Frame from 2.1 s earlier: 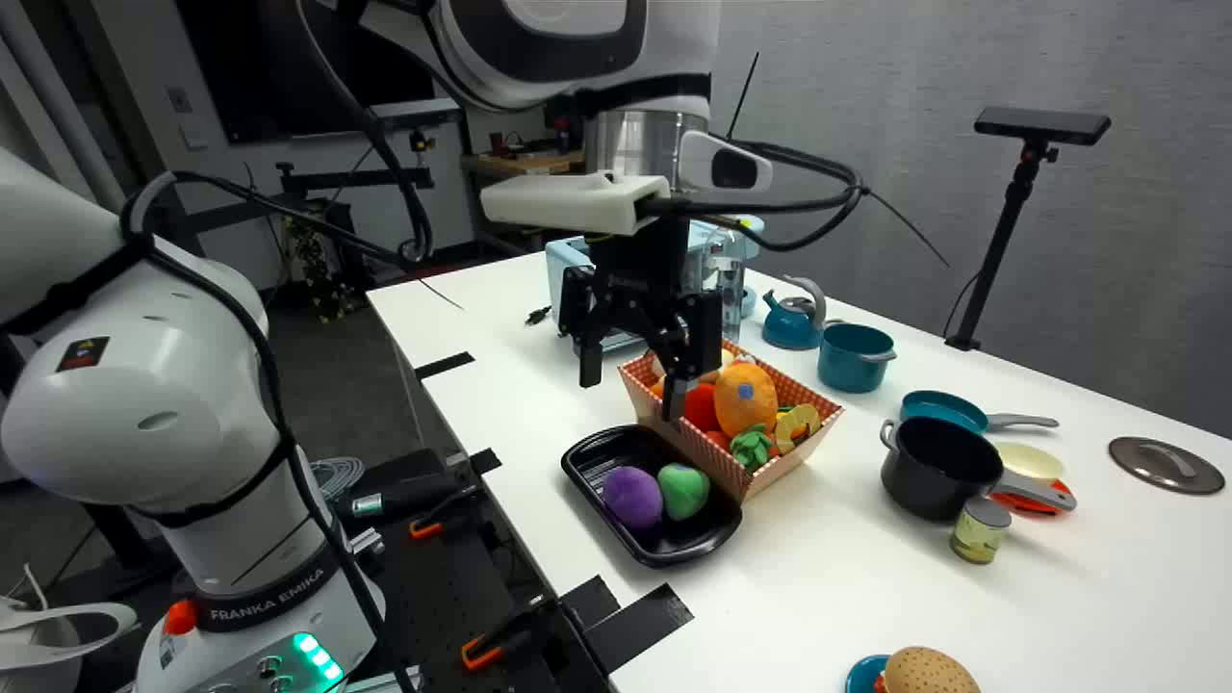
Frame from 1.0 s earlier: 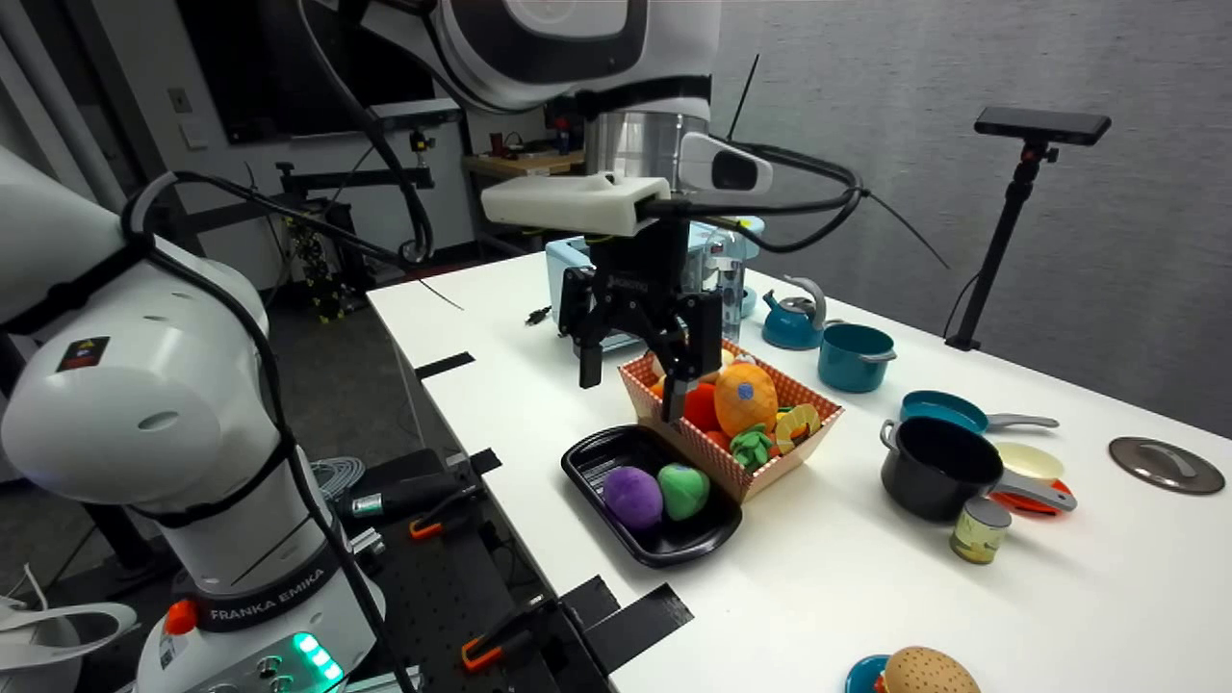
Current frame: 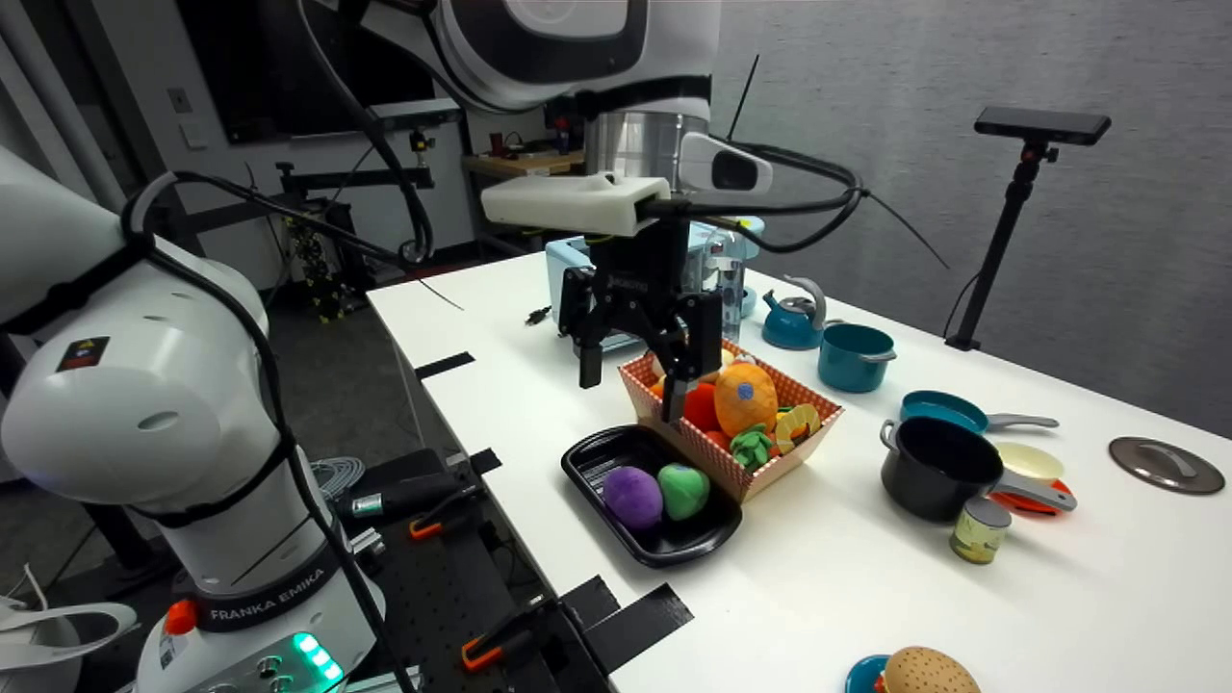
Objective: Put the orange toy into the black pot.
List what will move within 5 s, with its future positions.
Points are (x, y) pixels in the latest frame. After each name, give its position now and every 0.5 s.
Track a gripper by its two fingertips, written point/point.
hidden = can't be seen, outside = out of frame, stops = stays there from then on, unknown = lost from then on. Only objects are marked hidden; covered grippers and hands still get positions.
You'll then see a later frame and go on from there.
gripper: (673, 418)/(596, 388) (673, 418)/(596, 388) (673, 418)/(596, 389) (671, 421)/(595, 391) (689, 415)/(616, 388) (711, 411)/(639, 388) (719, 392)/(652, 373) (732, 384)/(666, 367) (751, 381)/(685, 364) (764, 369)/(699, 355) (776, 364)/(711, 352)

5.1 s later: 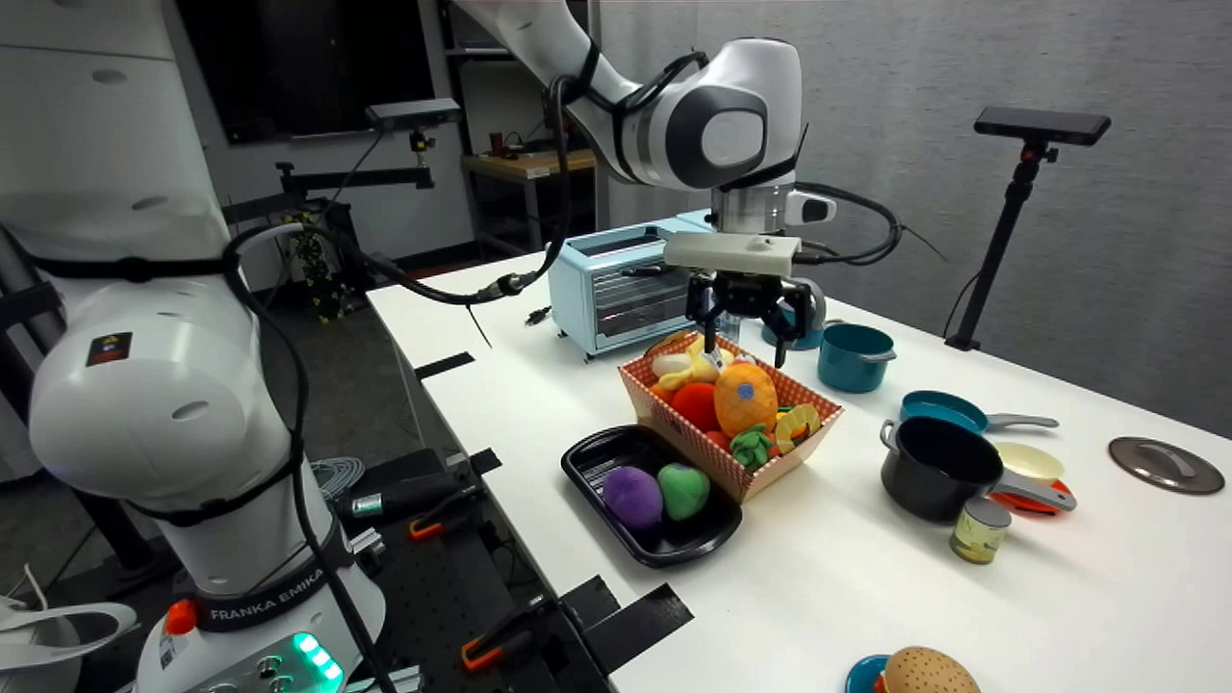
orange plush pineapple toy: (745, 408) (745, 408) (745, 408) (745, 410) (746, 417) (749, 418) (755, 409) (772, 398) (795, 385) (832, 372) (868, 366)
gripper: (777, 364)/(713, 352) (780, 372)/(717, 360) (780, 380)/(719, 368) (775, 408)/(715, 392) (768, 432)/(732, 419) (760, 431)/(744, 425) (768, 411)/(752, 406) (784, 392)/(768, 387) (809, 383)/(792, 377) (847, 369)/(828, 363) (884, 365)/(865, 359)

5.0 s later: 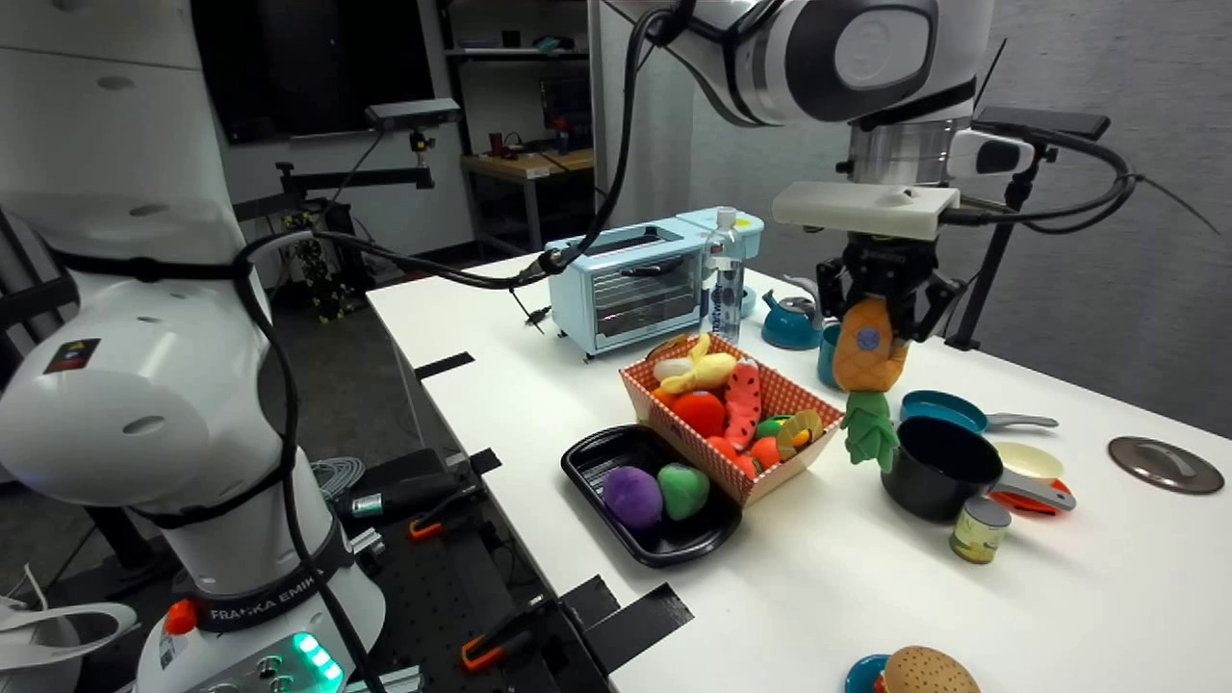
orange plush pineapple toy: (868, 366) (900, 346) (921, 344) (939, 346) (957, 341) (974, 328) (984, 321) (990, 331) (994, 358) (980, 401) (966, 445)
gripper: (884, 365)/(865, 359) (915, 347)/(893, 341) (940, 324)/(918, 319) (958, 340)/(936, 335) (973, 341)/(952, 336) (993, 324)/(971, 319) (1005, 314)/(972, 308) (1033, 316)/(949, 300) stops

